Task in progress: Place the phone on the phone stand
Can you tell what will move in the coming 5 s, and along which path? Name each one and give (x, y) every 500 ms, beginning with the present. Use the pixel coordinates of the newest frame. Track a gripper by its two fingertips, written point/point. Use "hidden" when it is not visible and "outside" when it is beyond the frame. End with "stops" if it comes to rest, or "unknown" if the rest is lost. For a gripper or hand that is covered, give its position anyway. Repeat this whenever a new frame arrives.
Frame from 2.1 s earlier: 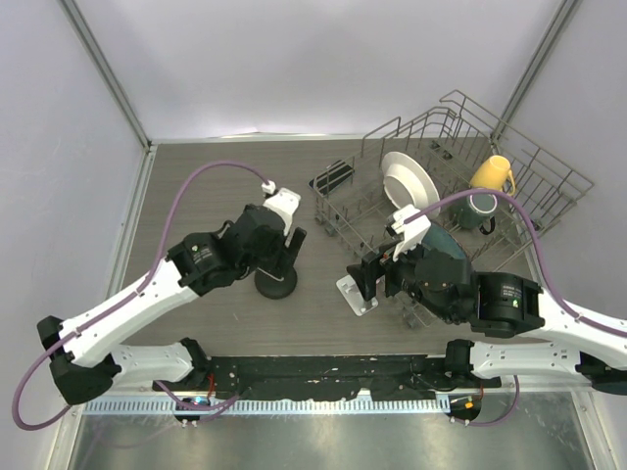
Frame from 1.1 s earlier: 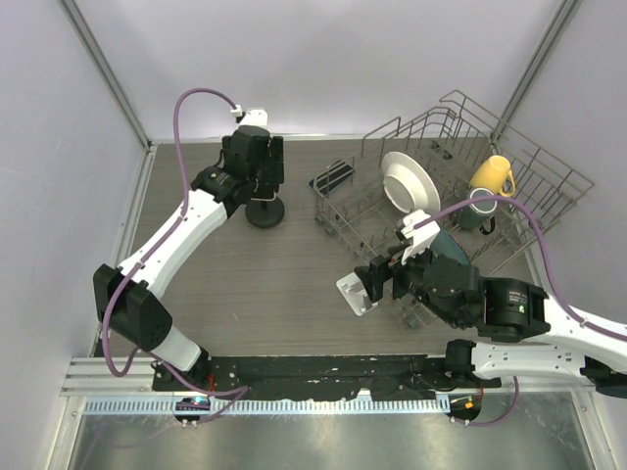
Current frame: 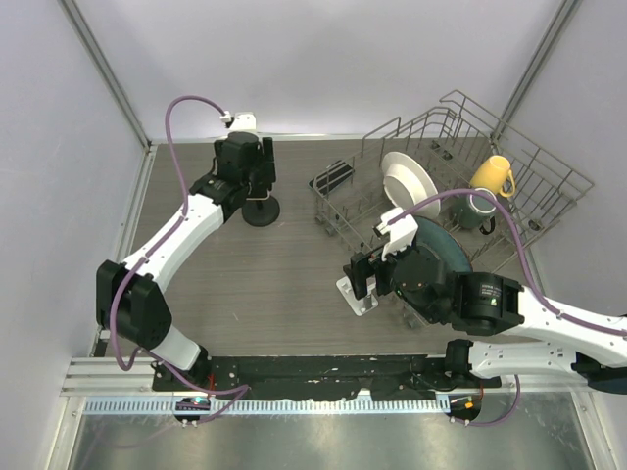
black phone in light blue case: (332, 177) (332, 177) (332, 177) (332, 177) (332, 177) (332, 177) (332, 177) (332, 177) (332, 178) (331, 180) (317, 183)
black round-base phone stand: (259, 202) (246, 198) stops
phone in cream case: (253, 177) (236, 174) stops
robot's left gripper: (236, 166)/(266, 164) (222, 163)/(251, 161) (221, 164)/(250, 163) (211, 126)/(249, 124) (281, 111)/(303, 120) (309, 153)/(329, 163) (312, 156)/(332, 166) (316, 172)/(337, 177) (315, 179)/(328, 181) (307, 179)/(319, 181) (290, 189)/(302, 189)
robot's right gripper: (346, 267)/(380, 248) (346, 266)/(380, 248) (345, 267)/(379, 248) (345, 268)/(378, 249) (351, 267)/(384, 250) (357, 264)/(389, 249) stops

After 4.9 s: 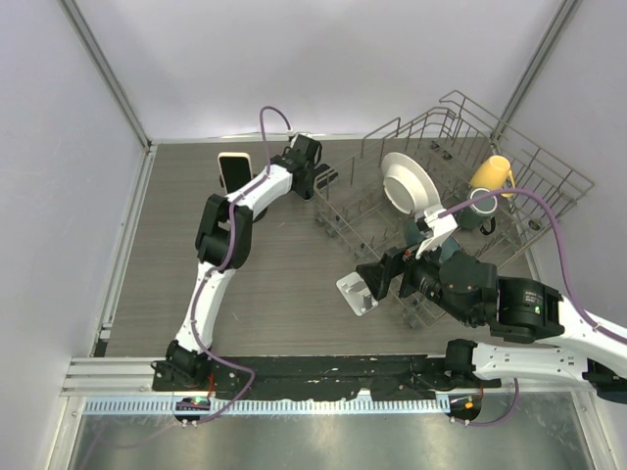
black phone in light blue case: (318, 182) (309, 186) (304, 188) (304, 188) (303, 188) (299, 190) (298, 195) (298, 197) (299, 197) (299, 196) (295, 191)
robot's left gripper: (293, 186)/(305, 186) (278, 200)/(292, 199) (284, 179)/(312, 179) (286, 188)/(313, 189) (288, 191)/(315, 195) (285, 198)/(307, 201) (284, 197)/(311, 201) (285, 196)/(311, 202) (288, 193)/(313, 201) (292, 194)/(310, 200) (288, 190)/(309, 195)

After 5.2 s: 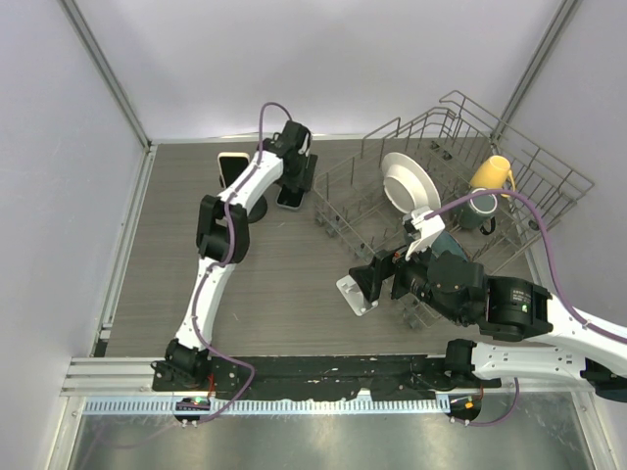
black phone in light blue case: (294, 189) (294, 141) (294, 131) (281, 168) (270, 180) (270, 184) (268, 186) (291, 174) (378, 138) (459, 153) (466, 176)
robot's left gripper: (285, 185)/(306, 189) (285, 142)/(307, 141) (286, 133)/(301, 127) (280, 175)/(281, 160) (272, 187)/(265, 170) (274, 191)/(264, 173) (274, 193)/(265, 175) (273, 193)/(265, 175) (283, 210)/(289, 215) (336, 296)/(351, 317) (355, 288)/(369, 305)
robot's right gripper: (352, 270)/(383, 254) (350, 269)/(382, 253) (337, 268)/(370, 253) (289, 251)/(322, 229) (268, 216)/(294, 203) (271, 207)/(289, 200) (277, 199)/(290, 194) (278, 197)/(283, 194) (389, 145)/(395, 145) (461, 175)/(467, 175) (464, 198)/(470, 198)

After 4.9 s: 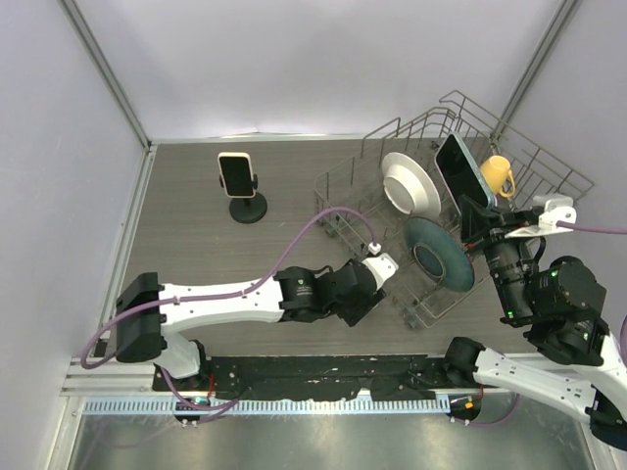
black phone in light blue case: (465, 174) (469, 184) (475, 191) (469, 196) (459, 197) (454, 200) (450, 203) (450, 203) (447, 204) (441, 207) (437, 209)
white phone stand: hidden hidden hidden hidden (272, 247) (292, 223) (288, 219) (283, 226) (283, 226) hidden (283, 226)
robot's left gripper: (350, 292)/(363, 308) (366, 284)/(376, 295) (363, 284)/(368, 290) (342, 277)/(342, 277) (267, 242)/(267, 242) (284, 213)/(284, 213) (279, 211)/(279, 211) (272, 222)/(283, 197) (250, 242)/(281, 223) (273, 253)/(291, 260) (276, 236)/(286, 241)
robot's right gripper: (461, 195)/(466, 194) (466, 205)/(472, 204) (473, 211)/(478, 210) (467, 216)/(473, 215) (458, 217)/(463, 216) (453, 219)/(458, 218) (449, 221)/(454, 220) (448, 221)/(453, 220) (447, 222)/(452, 221) (440, 225)/(445, 224) (436, 226)/(441, 225)

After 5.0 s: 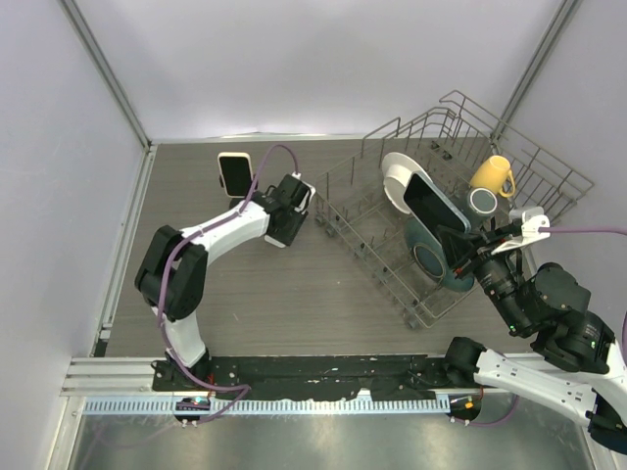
black phone in light blue case: (437, 209) (436, 209) (435, 209) (429, 209) (419, 210) (368, 205) hidden hidden hidden hidden hidden
white phone stand: (283, 226) (284, 224) (285, 221) (287, 216) stops
robot's left gripper: (276, 235)/(286, 241) (279, 231)/(284, 233) (282, 228)/(285, 229) (283, 214)/(287, 215) (280, 216)/(296, 217) (268, 200)/(293, 201) (200, 228)/(230, 232) (187, 245)/(218, 249) (190, 248)/(221, 252) stops
robot's right gripper: (436, 226)/(441, 225) (436, 226)/(441, 225) (435, 226)/(439, 225) (430, 226)/(435, 225) (422, 227)/(427, 225) (383, 220)/(387, 216) (308, 217)/(310, 212) (297, 210)/(298, 206) (298, 207)/(299, 203) (294, 212)/(295, 208) (292, 213)/(292, 209)

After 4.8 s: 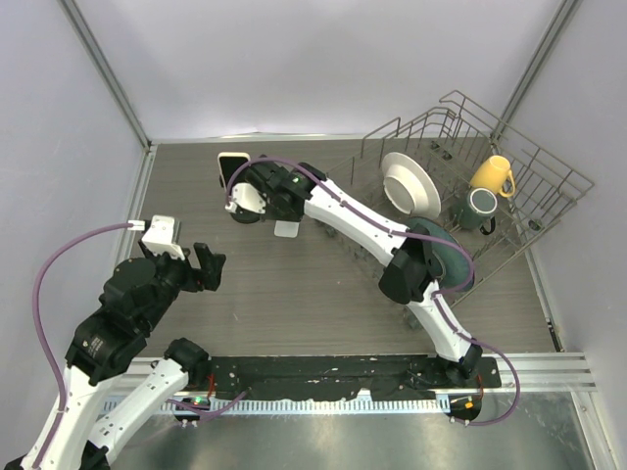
robot's right gripper: (293, 214)/(293, 209) (291, 213)/(292, 209) (290, 212)/(290, 207) (289, 213)/(289, 209) (287, 214)/(288, 196) (287, 207)/(289, 188) (288, 196)/(291, 179) (288, 188)/(291, 170) (289, 188)/(293, 167) (289, 182)/(298, 157) (347, 157)/(379, 144)

